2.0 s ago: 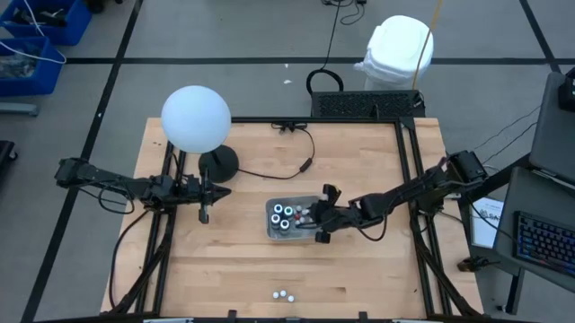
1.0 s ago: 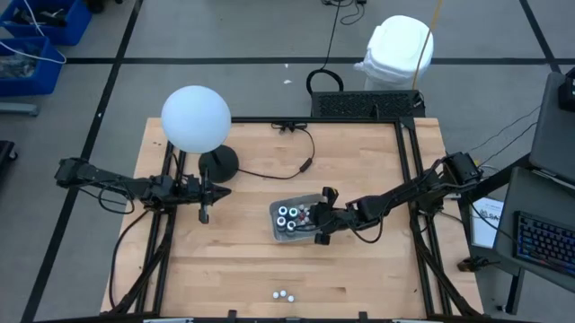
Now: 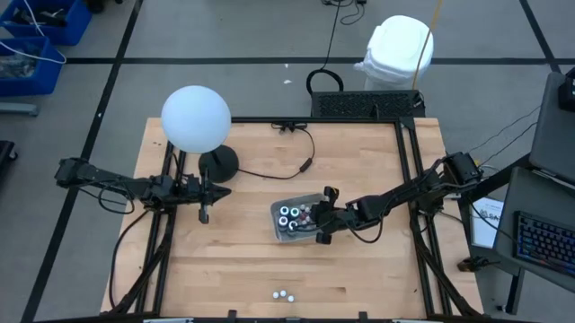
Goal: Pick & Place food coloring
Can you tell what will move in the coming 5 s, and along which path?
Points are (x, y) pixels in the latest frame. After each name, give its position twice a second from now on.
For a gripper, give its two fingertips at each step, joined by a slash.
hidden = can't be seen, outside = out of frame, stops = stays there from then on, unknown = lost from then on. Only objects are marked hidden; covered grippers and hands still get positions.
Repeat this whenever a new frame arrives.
robot's left gripper: (232, 191)/(232, 192) (232, 191)/(232, 192) (232, 191)/(232, 192) (232, 191)/(232, 192) (232, 191)/(232, 192) (232, 191)/(232, 192) (235, 202)/(235, 203) (249, 217)/(249, 218) (262, 231)/(262, 232) (273, 287)/(273, 288) (276, 292)/(274, 301)
robot's right gripper: (310, 215)/(311, 210) (315, 201)/(316, 197) (341, 202)/(341, 202) (330, 213)/(330, 212) (322, 222)/(322, 222) (331, 211)/(331, 211) (341, 194)/(341, 194) (345, 205)/(345, 205) (348, 195)/(348, 195) stops

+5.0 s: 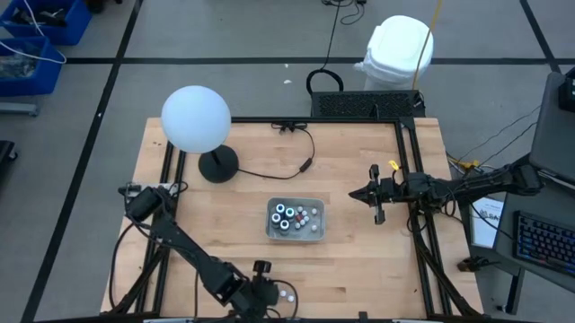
robot's left gripper: (276, 294)/(274, 302) (277, 286)/(276, 302) (280, 290)/(278, 306) (280, 290)/(278, 305) (278, 293)/(278, 299) (278, 286)/(277, 291) (303, 236)/(303, 241) (314, 214)/(314, 218) (312, 209)/(313, 213) (314, 212)/(314, 216) (315, 213)/(314, 218)

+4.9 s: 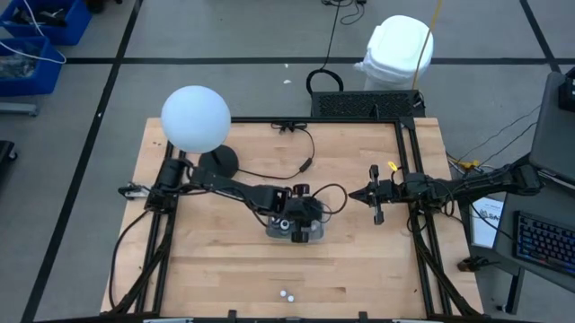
robot's left gripper: (315, 213)/(315, 217) (314, 215)/(314, 219) (316, 211)/(315, 219) (318, 219)/(317, 228) (294, 280)/(293, 282) (283, 259)/(283, 260) (258, 230)/(257, 230) (236, 214)/(236, 215) (234, 207)/(234, 207) stops
robot's right gripper: (348, 194)/(348, 194) (348, 194)/(348, 194) (348, 194)/(348, 194) (348, 195)/(348, 195) (348, 195)/(348, 195) (348, 195)/(348, 195) (348, 194)/(348, 194) (348, 187)/(348, 187) (342, 188)/(342, 188) (314, 234)/(314, 234) (282, 290)/(282, 288)

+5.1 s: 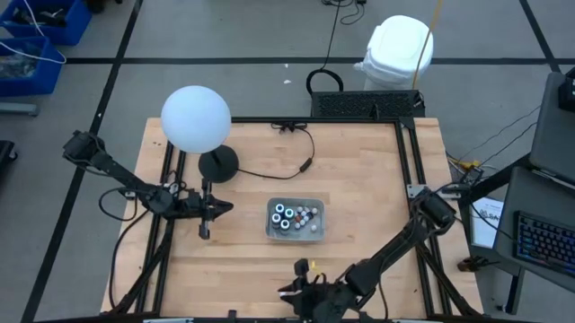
white-capped food coloring bottle: hidden (291, 299) (291, 299) (291, 299) (291, 299) (290, 298) (299, 287) hidden hidden hidden hidden
robot's right gripper: (280, 294)/(280, 290) (284, 302)/(282, 288) (287, 307)/(285, 295) (288, 305)/(286, 293) (288, 304)/(287, 293) (288, 299)/(287, 295) (295, 290)/(295, 287) (298, 230)/(299, 227) (304, 215)/(305, 212) (305, 218)/(305, 216) (308, 218)/(309, 215)

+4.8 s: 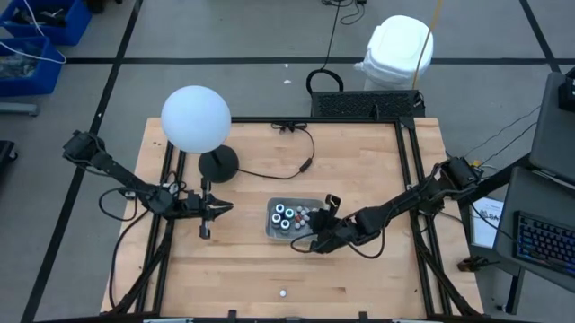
robot's left gripper: (234, 205)/(234, 208) (234, 205)/(234, 208) (234, 205)/(234, 208) (234, 205)/(234, 208) (234, 205)/(234, 207) (234, 205)/(234, 207) (234, 205)/(234, 207) (234, 205)/(234, 208) (242, 204)/(242, 204) (263, 233)/(263, 233) (274, 268)/(274, 268)
robot's right gripper: (307, 219)/(308, 216) (308, 218)/(309, 215) (308, 218)/(309, 214) (308, 215)/(309, 212) (307, 216)/(309, 211) (308, 212)/(310, 207) (326, 204)/(326, 203) (339, 196)/(339, 196) (343, 197)/(343, 197) (345, 204)/(345, 204) (351, 202)/(351, 202)

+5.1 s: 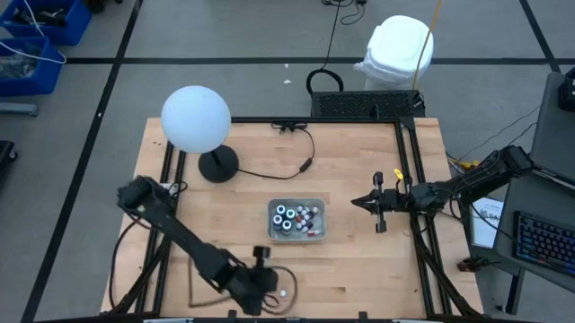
robot's left gripper: (276, 279)/(276, 280) (286, 288)/(284, 298) (286, 285)/(283, 300) (287, 288)/(284, 301) (286, 290)/(285, 295) (302, 267)/(301, 271) (315, 210)/(314, 214) (315, 204)/(314, 208) (318, 211)/(317, 215) (319, 215)/(317, 219) (320, 217)/(318, 222)

